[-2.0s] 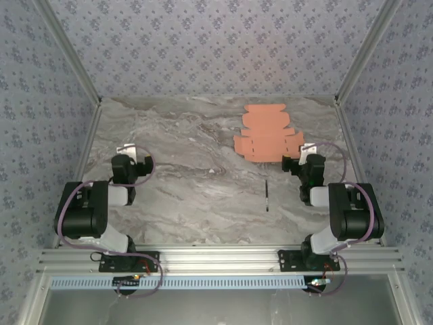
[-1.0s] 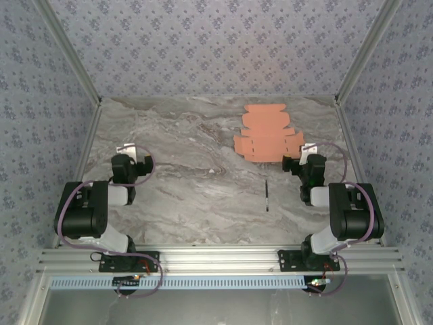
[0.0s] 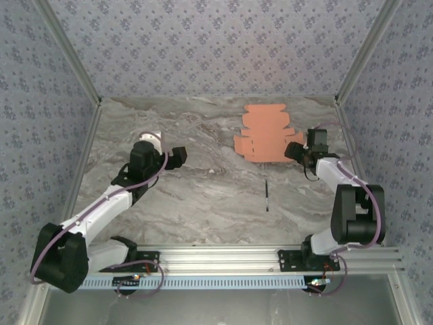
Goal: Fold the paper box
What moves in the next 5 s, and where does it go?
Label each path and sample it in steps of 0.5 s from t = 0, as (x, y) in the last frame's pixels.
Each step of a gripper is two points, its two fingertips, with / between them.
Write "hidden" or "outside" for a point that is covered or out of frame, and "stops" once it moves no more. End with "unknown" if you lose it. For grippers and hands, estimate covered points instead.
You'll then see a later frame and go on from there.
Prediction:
orange paper box blank: (268, 135) (268, 135) (269, 133) (265, 128) (225, 125) (210, 139) (209, 143) (205, 149) (206, 149) stops
robot's left gripper: (162, 149)/(182, 148) (167, 151)/(187, 151) (167, 150)/(187, 150) (158, 150)/(179, 149) (150, 130)/(174, 132) (172, 112)/(190, 128) (190, 126)/(196, 151) (201, 131)/(202, 145) (205, 139)/(205, 139) (192, 135)/(192, 136) (192, 134)/(192, 135)
robot's right gripper: (291, 150)/(307, 157) (291, 154)/(299, 160) (289, 155)/(295, 159) (289, 145)/(289, 145) (253, 125)/(254, 125) (238, 131)/(238, 131) (237, 134)/(237, 134) (235, 138)/(235, 138) (234, 141)/(238, 136) (248, 136)/(257, 119) (242, 138)/(244, 128)

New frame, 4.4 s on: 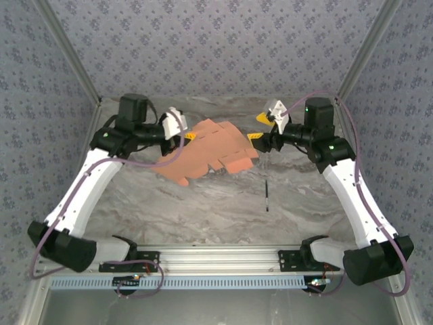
orange paper box blank: (208, 150) (209, 151) (210, 151) (209, 150) (205, 148) (212, 159) (221, 169) (226, 174) stops
robot's left gripper: (195, 136)/(195, 136) (192, 134)/(192, 134) (192, 134)/(192, 134) (192, 129)/(192, 129) (193, 125)/(193, 125) (196, 136)/(196, 136) (183, 140)/(190, 141) (209, 169)/(215, 171) (225, 171)/(228, 171) (229, 171)/(230, 171) (229, 167)/(231, 167)
robot's right gripper: (248, 136)/(257, 120) (241, 140)/(245, 127) (241, 133)/(242, 132) (237, 129)/(238, 128) (233, 125)/(234, 125) (238, 139)/(238, 139) (246, 159)/(246, 159) (247, 153)/(247, 153) (247, 154)/(248, 153) (246, 155)/(246, 155) (239, 155)/(240, 155)

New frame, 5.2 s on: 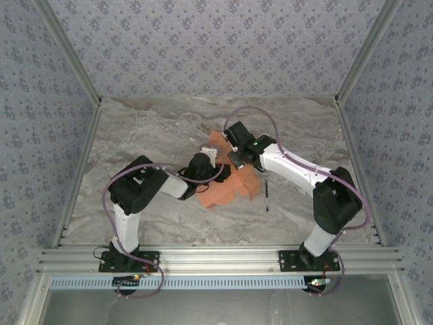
robot's left gripper: (227, 167)/(231, 168) (221, 167)/(224, 168) (224, 166)/(226, 166) (224, 166)/(225, 166) (223, 166)/(224, 166) (211, 167)/(216, 166) (178, 155)/(186, 153) (176, 149)/(184, 147) (181, 144)/(189, 143) (196, 134)/(202, 133) (206, 142)/(212, 142)
robot's right gripper: (241, 154)/(241, 154) (243, 149)/(243, 148) (238, 152)/(238, 152) (231, 154)/(231, 154) (226, 157)/(227, 157) (234, 145)/(234, 145) (231, 142)/(231, 142) (226, 140)/(226, 139) (229, 143)/(230, 143) (231, 147)/(231, 147) (231, 147)/(231, 147)

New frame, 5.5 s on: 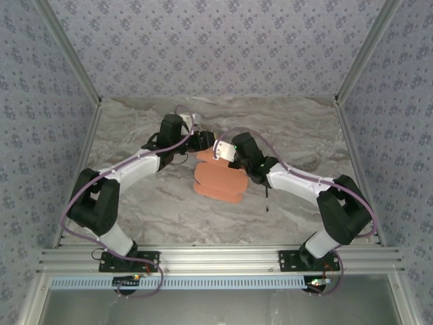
robot's left gripper: (210, 140)/(216, 138) (210, 144)/(216, 142) (212, 142)/(218, 139) (214, 140)/(219, 137) (203, 142)/(211, 139) (198, 155)/(206, 157) (197, 151)/(206, 155) (199, 151)/(209, 155) (210, 153)/(217, 156) (214, 155)/(222, 158) (206, 154)/(214, 160)
robot's right gripper: (231, 147)/(231, 146) (232, 144)/(232, 144) (231, 144)/(231, 144) (231, 143)/(231, 142) (234, 145)/(234, 145) (239, 141)/(239, 141) (238, 146)/(238, 146) (238, 147)/(238, 147) (237, 146)/(238, 146) (238, 148)/(238, 148) (241, 145)/(241, 145)

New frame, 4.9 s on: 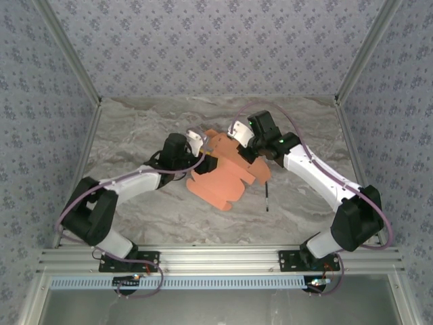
orange paper box blank: (227, 169) (229, 172) (231, 176) (234, 177) (236, 176) (237, 176) stops
robot's left gripper: (210, 155)/(218, 160) (171, 139)/(182, 142) (173, 150)/(183, 152) (190, 157)/(198, 160) (197, 159)/(203, 163) (202, 159)/(208, 163) (204, 158)/(209, 163) (208, 160)/(212, 164) (194, 153)/(201, 157) (203, 155)/(208, 158) (211, 157)/(215, 161)
robot's right gripper: (240, 146)/(240, 146) (237, 148)/(237, 148) (230, 154)/(230, 154) (234, 151)/(234, 150) (236, 150)/(236, 150) stops

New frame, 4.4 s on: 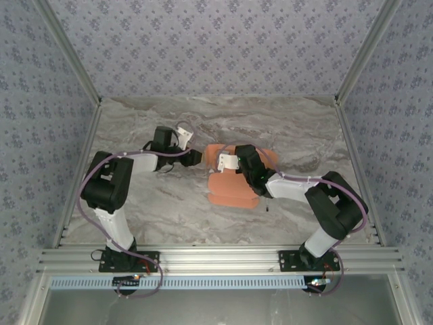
robot's left gripper: (197, 153)/(203, 156) (210, 157)/(215, 161) (215, 156)/(219, 159) (214, 157)/(219, 161) (215, 157)/(220, 161) (215, 155)/(220, 159) (216, 153)/(221, 156) (216, 150)/(220, 152) (216, 149)/(218, 150) (217, 148)/(218, 148) (213, 149)/(219, 149)

